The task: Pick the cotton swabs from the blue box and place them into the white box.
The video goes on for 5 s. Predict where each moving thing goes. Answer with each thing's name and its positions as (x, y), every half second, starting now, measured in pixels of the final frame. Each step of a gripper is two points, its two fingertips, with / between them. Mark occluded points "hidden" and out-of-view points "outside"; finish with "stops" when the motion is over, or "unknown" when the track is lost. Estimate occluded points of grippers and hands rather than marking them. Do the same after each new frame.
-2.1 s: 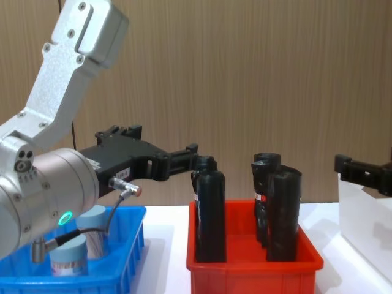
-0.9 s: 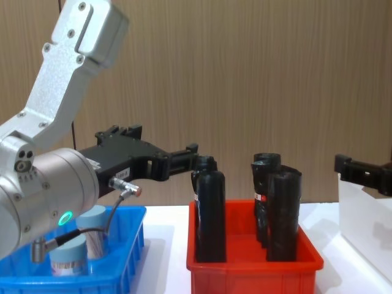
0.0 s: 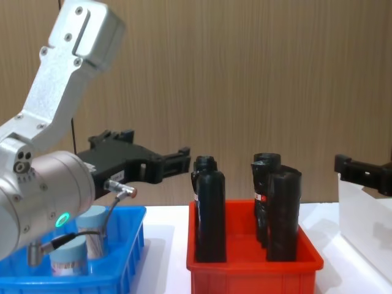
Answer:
cotton swab jar with blue lid: (69, 262) (69, 262) (69, 262) (69, 262) (69, 262) (69, 262) (70, 262) (73, 262) (77, 255) (88, 225) (118, 184)
left gripper: (186, 160)/(129, 140) (147, 176)/(89, 165) (122, 202)/(67, 196) (97, 228)/(45, 225) (85, 243)/(34, 239) (83, 249)/(33, 244) (90, 247)/(40, 244) (96, 248)/(56, 245) (96, 242)/(70, 239) (107, 211)/(81, 208) (135, 167)/(112, 165)

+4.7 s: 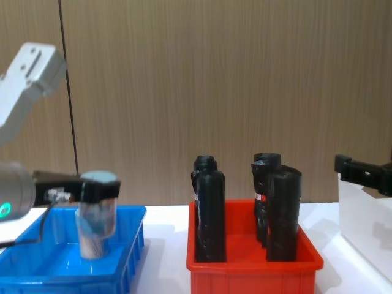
cotton swab jar with blue lid: (98, 205) (131, 170) (163, 153) (186, 146) (194, 144) stops
left gripper: (116, 190)/(92, 186) (148, 153)/(126, 151) (179, 132)/(158, 132) (203, 123)/(182, 125) (210, 120)/(190, 122) stops
right gripper: (338, 164)/(391, 154) (338, 164)/(391, 154) (338, 164)/(391, 154) (338, 164)/(391, 154) (336, 166)/(391, 156) (317, 181)/(367, 167) (292, 190)/(338, 173) (264, 189)/(306, 172) (235, 185)/(274, 169) (213, 180)/(251, 164) (200, 173)/(237, 159)

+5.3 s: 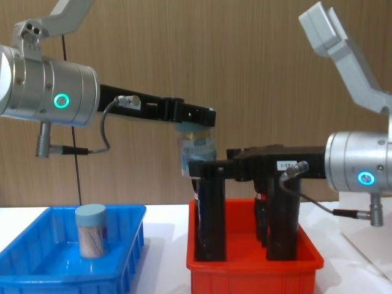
cotton swab jar with blue lid: (197, 143) (197, 143) (197, 143) (195, 144) (193, 144) (191, 143) (204, 145) (225, 146) (284, 138) (342, 130) hidden
left gripper: (213, 119)/(192, 121) (213, 119)/(192, 121) (213, 119)/(192, 121) (212, 119)/(192, 121) (213, 119)/(189, 120) (219, 119)/(181, 119) (218, 119)/(180, 119) stops
right gripper: (192, 169)/(230, 156) (181, 166)/(219, 154) (175, 163)/(211, 152) (174, 163)/(202, 154) (174, 162)/(195, 155) (171, 160)/(194, 153) (185, 163)/(207, 155) (207, 163)/(230, 155) (264, 154)/(290, 148) (322, 146)/(351, 141) outside

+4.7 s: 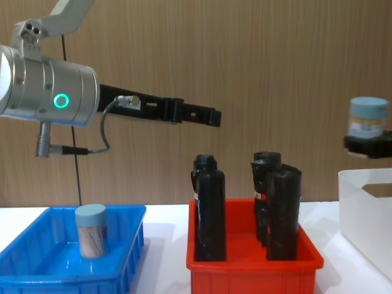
left gripper: (218, 119)/(178, 118) (218, 119)/(178, 118) (218, 119)/(178, 118) (217, 122)/(177, 121) (216, 125)/(176, 124) (214, 127)/(175, 126) (205, 143)/(158, 131) (196, 155)/(142, 136) (194, 157)/(137, 136) stops
right gripper: (346, 143)/(375, 137) outside outside outside outside outside outside (368, 167)/(391, 159) (347, 165)/(391, 156) (339, 164)/(391, 155) (338, 168)/(391, 157)

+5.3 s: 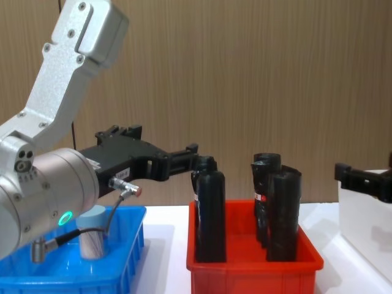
black garbage bag roll: (284, 217) (284, 217) (284, 217) (284, 217) (284, 217) (284, 217) (284, 217) (284, 207) (284, 184) (284, 161) (312, 118)
right gripper: (338, 172)/(391, 160) (328, 186)/(376, 172) (312, 184)/(353, 173) (298, 184)/(333, 173) (285, 187)/(318, 175) (274, 187)/(304, 177) (266, 186)/(290, 177) (261, 175)/(283, 168) (262, 148)/(284, 142) (263, 122)/(285, 116) (290, 78)/(313, 73)

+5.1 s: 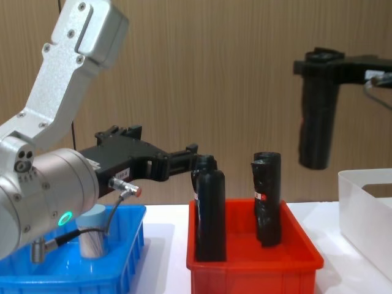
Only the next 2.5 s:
black garbage bag roll: (319, 109) (350, 99) hidden hidden hidden hidden
right gripper: (296, 68)/(320, 63) (326, 59)/(352, 54) outside outside outside outside

